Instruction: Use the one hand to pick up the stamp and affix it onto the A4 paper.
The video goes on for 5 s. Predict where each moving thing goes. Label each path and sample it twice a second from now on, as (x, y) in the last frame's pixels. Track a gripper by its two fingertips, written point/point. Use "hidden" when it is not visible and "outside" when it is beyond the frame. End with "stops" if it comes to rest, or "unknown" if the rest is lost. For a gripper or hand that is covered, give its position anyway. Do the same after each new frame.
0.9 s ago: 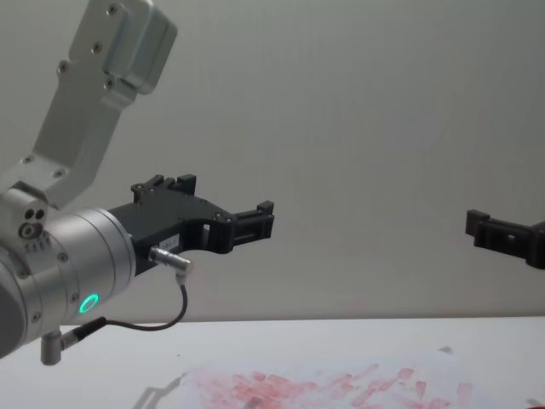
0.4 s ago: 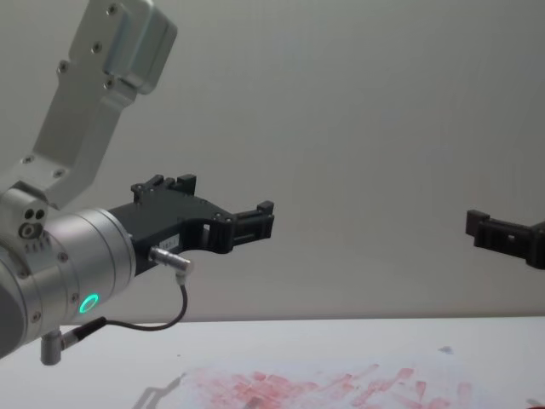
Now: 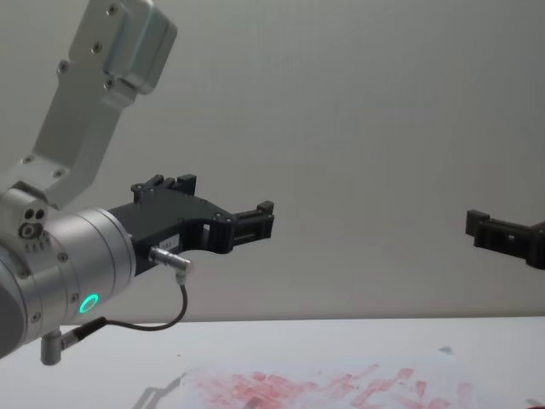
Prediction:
right gripper: (472, 222)/(543, 198) (472, 222)/(543, 198) (472, 222)/(543, 198) (510, 251)/(543, 225) (535, 278)/(543, 251) (533, 302)/(543, 273) (520, 336)/(543, 304) (531, 376)/(543, 342) (542, 399)/(543, 365) (543, 407)/(543, 373) outside

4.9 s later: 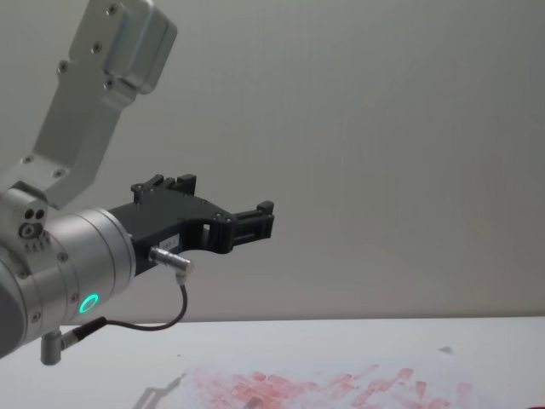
wooden stamp: hidden hidden hidden (455, 337) (442, 380) (434, 405) (432, 405) (448, 363) (480, 314) (534, 346) (540, 372)
right gripper: outside outside outside (446, 331)/(467, 321) (434, 376)/(454, 366) (431, 406)/(450, 402) (430, 407)/(450, 405) (444, 363)/(464, 356) (475, 309)/(495, 300) (531, 336)/(543, 325) outside

